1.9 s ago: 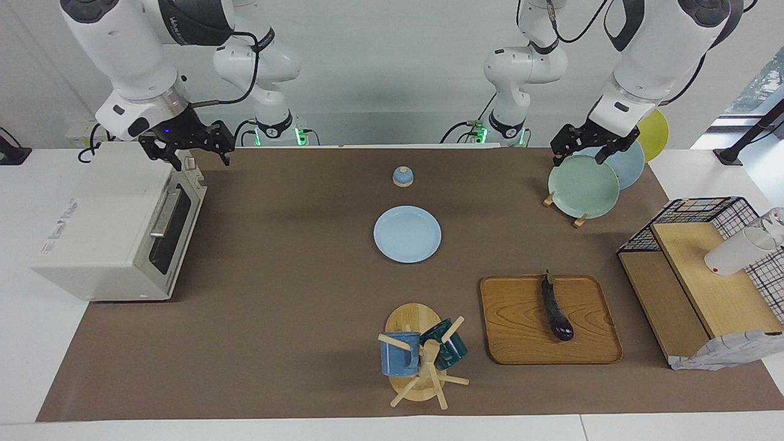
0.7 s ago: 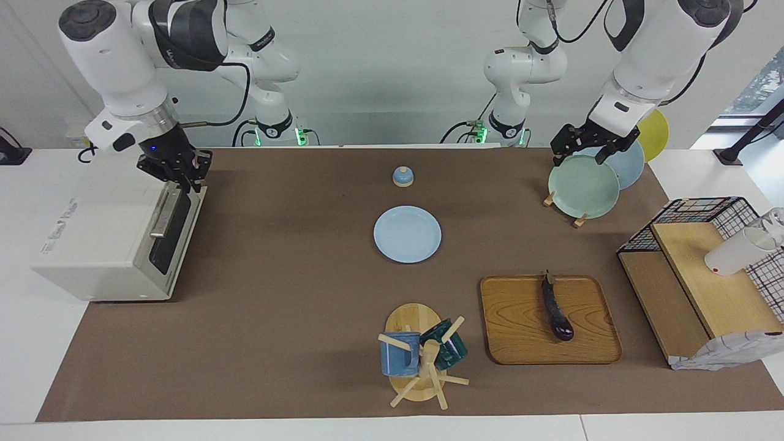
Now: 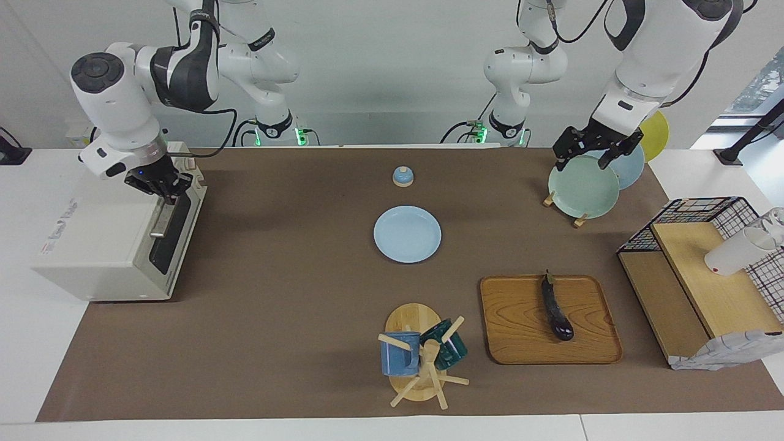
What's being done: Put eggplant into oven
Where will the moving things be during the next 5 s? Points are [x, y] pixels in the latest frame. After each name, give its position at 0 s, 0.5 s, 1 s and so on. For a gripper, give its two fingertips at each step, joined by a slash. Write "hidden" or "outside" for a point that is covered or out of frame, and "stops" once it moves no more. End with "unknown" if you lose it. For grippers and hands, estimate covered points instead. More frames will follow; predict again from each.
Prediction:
dark purple eggplant: [556, 311] [556, 311] [556, 311] [556, 311] [556, 311] [556, 311] [556, 311] [558, 311] [563, 305] [547, 284] [470, 256]
oven door with glass window: [172, 230] [172, 230] [181, 233] [204, 243] [211, 247] stops
robot's left gripper: [562, 168]/[601, 165] [562, 170]/[601, 167] [557, 190]/[595, 187] [551, 239]/[589, 240] [547, 274]/[583, 276] [539, 303]/[574, 306] [536, 305]/[570, 308] [549, 307]/[559, 308] [555, 298]/[566, 299] [538, 276]/[550, 277] [461, 251]/[472, 252]
robot's right gripper: [171, 202]/[171, 202] [169, 204]/[170, 205] [195, 211]/[196, 211] [241, 247]/[242, 247] [249, 254]/[249, 254] [265, 249]/[266, 249] [255, 249]/[277, 249] [248, 247]/[282, 247] [255, 244]/[290, 241] [234, 225]/[272, 222] [218, 212]/[258, 211]

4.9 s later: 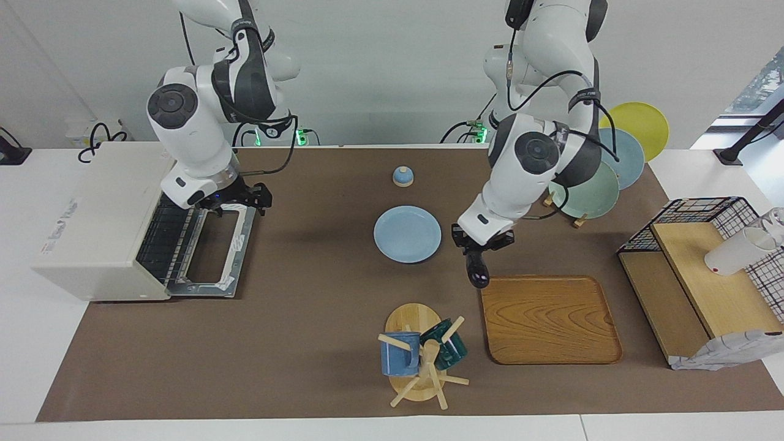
dark purple eggplant: [475, 258] [427, 233] [412, 225] [409, 228] [409, 230] stops
robot's left gripper: [467, 254]/[478, 255] [414, 232]/[424, 233] [404, 225]/[414, 226] [400, 224]/[416, 226] [424, 233]/[458, 234] [503, 246]/[539, 244] [551, 221]/[589, 219] [563, 191]/[601, 188] [555, 184]/[593, 182] [559, 178]/[597, 176] [556, 176]/[594, 175]
robot's right gripper: [221, 214]/[261, 213] [207, 181]/[250, 181] [199, 178]/[243, 176] [201, 178]/[244, 176] [208, 179]/[251, 175] [333, 191]/[373, 186] [409, 228]/[444, 225] [431, 243]/[460, 240] [434, 240]/[451, 238] [435, 238]/[446, 236] [433, 235]/[434, 235]

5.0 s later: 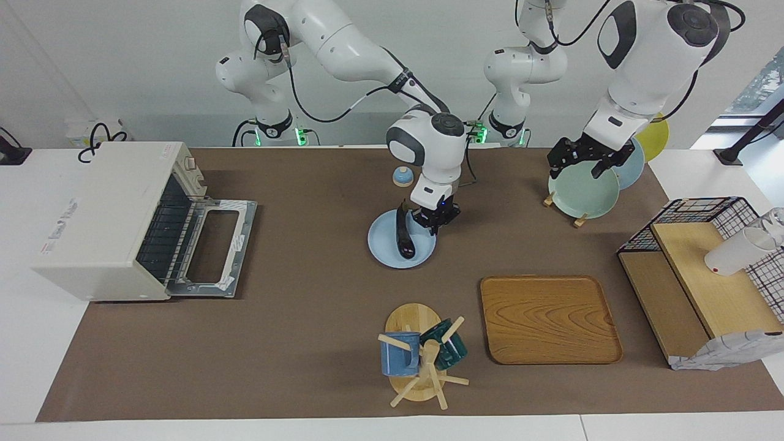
dark purple eggplant: [404, 233] [313, 254] [207, 243] [160, 240] [157, 241] [170, 239] [174, 237] [175, 236] [175, 236] [173, 235] hidden
light blue plate: [402, 239] [327, 254] [222, 239] [175, 238] [172, 239] [173, 239] [175, 239] [174, 239] [173, 239] [173, 238] [157, 239]
oven door with glass window: [213, 247] [213, 247] [213, 247] [213, 247] [213, 247] [213, 247] [213, 247] [213, 247] [213, 247] [211, 246] [188, 238]
robot's right gripper: [432, 235]/[433, 235] [366, 246]/[366, 246] [260, 227]/[260, 227] [212, 224]/[212, 224] [208, 229]/[209, 229] [207, 229]/[214, 228] [236, 230]/[236, 230] [261, 250]/[262, 250] [252, 251]/[252, 251] [249, 250]/[249, 250] [215, 234]/[215, 234]

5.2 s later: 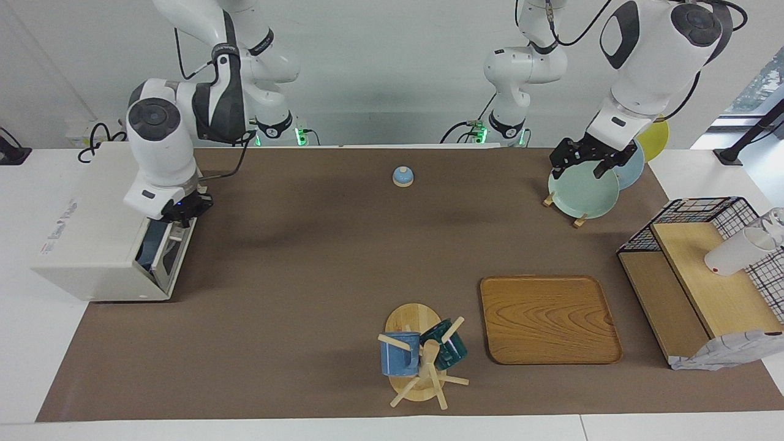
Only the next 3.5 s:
robot's right gripper: [184, 224]/[184, 224] [169, 200]/[171, 200] [163, 192]/[197, 187] [173, 187]/[218, 181] [169, 179]/[214, 174] stops

